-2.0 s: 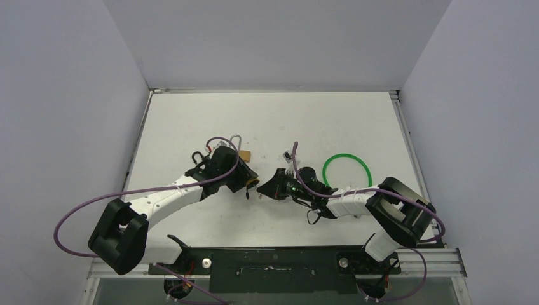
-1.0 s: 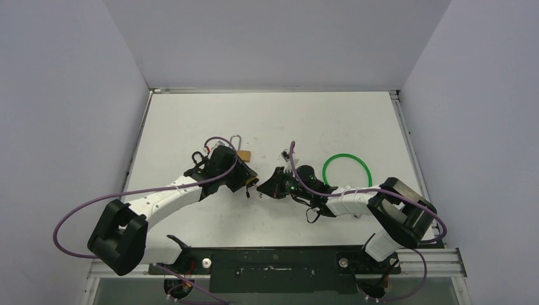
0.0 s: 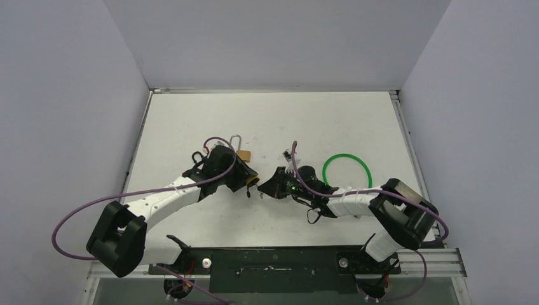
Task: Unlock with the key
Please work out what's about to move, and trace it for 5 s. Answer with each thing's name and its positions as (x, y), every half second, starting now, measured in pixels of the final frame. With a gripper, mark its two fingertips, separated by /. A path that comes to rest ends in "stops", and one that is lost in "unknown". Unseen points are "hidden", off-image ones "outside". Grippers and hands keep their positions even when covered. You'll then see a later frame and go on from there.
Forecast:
yellow padlock with black shackle: (249, 178) (248, 175) (246, 176) (245, 176) (246, 174) (245, 172) (244, 172) (242, 172) (249, 159) (258, 158) (269, 161)
silver padlock keys on a ring: (260, 192) (257, 187) (254, 186) (254, 185) (253, 183) (252, 182) (251, 181) (249, 182) (254, 171) (259, 173) (266, 178)
robot's left gripper: (251, 181)/(257, 175) (250, 178)/(256, 171) (249, 179)/(254, 172) (247, 178)/(253, 171) (246, 174)/(252, 167) (247, 174)/(253, 168) (246, 174)/(252, 167) (243, 173)/(248, 167) (249, 161)/(253, 156) (255, 157)/(261, 157) (270, 160)/(274, 168)
robot's right gripper: (259, 188)/(259, 188) (256, 182)/(256, 182) (253, 181)/(253, 181) (252, 181)/(253, 181) (255, 179)/(261, 180) (253, 180)/(255, 180) (252, 179)/(252, 179) (250, 178)/(250, 178) (255, 168)/(255, 171) (276, 150)/(283, 150) (273, 154)/(282, 147)

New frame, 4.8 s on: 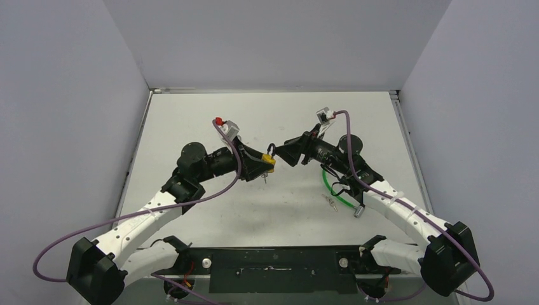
yellow padlock with black shackle: (269, 159) (269, 164) (270, 166) (271, 167) (272, 169) (272, 174) (270, 171) (267, 169) (256, 173) (245, 181) (232, 191)
silver padlock keys on a ring: (265, 176) (266, 180) (267, 183) (268, 185) (268, 188) (269, 191) (265, 187) (257, 186) (247, 189) (238, 196) (234, 205)
robot's left gripper: (269, 158)/(273, 164) (271, 162)/(274, 170) (269, 163)/(272, 171) (273, 164)/(274, 172) (275, 168)/(274, 176) (277, 175)/(274, 184) (274, 167)/(275, 176) (265, 165)/(270, 172) (259, 167)/(265, 172) (242, 184)/(250, 185) (227, 196)/(236, 195)
robot's right gripper: (274, 150)/(283, 143) (276, 159)/(284, 150) (278, 169)/(282, 154) (283, 167)/(284, 160) (277, 167)/(278, 155) (269, 166)/(269, 157) (270, 158)/(271, 157) (279, 166)/(279, 165) (274, 169)/(276, 168) (279, 166)/(290, 165) (286, 163)/(299, 165)

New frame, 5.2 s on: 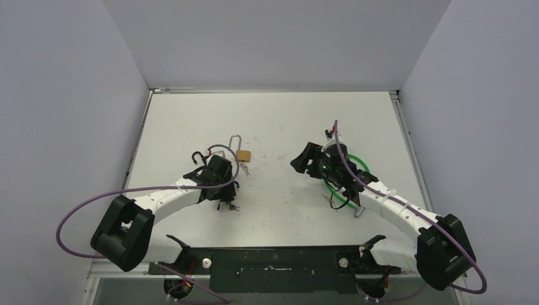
small cable lock keys: (330, 202) (330, 202) (330, 202) (330, 202) (330, 202) (316, 188) (295, 176) (274, 176) (268, 176) (253, 174) (252, 176)
robot's left gripper: (225, 195)/(234, 193) (219, 181)/(237, 177) (222, 173)/(240, 170) (226, 172)/(244, 169) (228, 172)/(246, 168) (232, 171)/(248, 168) (250, 170)/(262, 165) (266, 166)/(271, 164) (270, 167)/(270, 167) (252, 169)/(252, 169) (252, 169)/(252, 169)
robot's right gripper: (292, 163)/(305, 166) (323, 176)/(334, 179) (327, 192)/(334, 193) (327, 199)/(333, 200) (327, 199)/(331, 200) (324, 194)/(324, 194) (293, 173)/(293, 173) (274, 176)/(274, 176) (269, 175)/(277, 175) (315, 166)/(331, 171) (316, 181)/(326, 183)

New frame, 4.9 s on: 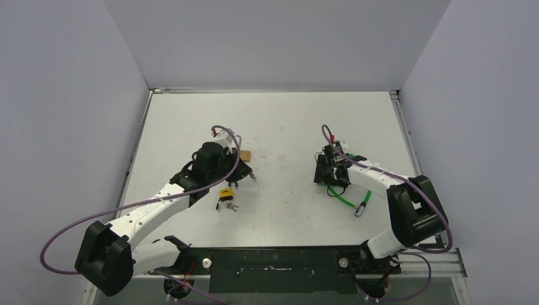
green cable lock: (347, 182) (326, 180) (291, 173) (286, 172) stops
small cable lock keys: (252, 176) (250, 175) (247, 172) (250, 171) (254, 176) (256, 180) (256, 180) (268, 173) (301, 172) (344, 185) (349, 188)
robot's left gripper: (252, 169)/(252, 169) (251, 168)/(251, 168) (244, 166)/(244, 166) (249, 163)/(249, 163) (257, 167)/(257, 167) (258, 171)/(258, 171) (259, 169)/(259, 169) (253, 156)/(260, 165) (256, 149)/(270, 154) (296, 172)/(312, 179) (306, 186)/(312, 188)
robot's right gripper: (317, 182)/(331, 184) (303, 176)/(304, 175) (264, 178)/(266, 177) (266, 173)/(277, 167) (262, 168)/(267, 158) (258, 175)/(259, 170) (256, 176)/(256, 174) (258, 171)/(258, 171) (302, 169)/(303, 168) (343, 184)/(343, 184) (346, 189)/(346, 189)

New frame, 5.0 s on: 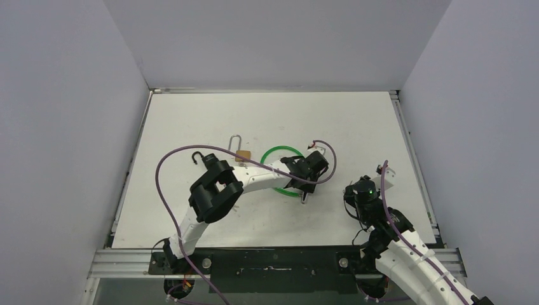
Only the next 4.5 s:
green cable lock: (286, 172) (283, 167) (285, 149) (284, 145) stops
small cable lock keys: (349, 188) (341, 185) (319, 183) (308, 180) (305, 178) (304, 176) stops
robot's left gripper: (307, 186)/(312, 188) (309, 182)/(309, 182) (307, 150)/(308, 150) (306, 145)/(306, 145) (307, 147)/(307, 147) (307, 145)/(307, 145) stops
robot's right gripper: (346, 189)/(346, 189) (342, 187)/(342, 187) (318, 180)/(318, 180) (308, 180)/(308, 180) (305, 176)/(305, 176) (306, 174)/(306, 174) stops

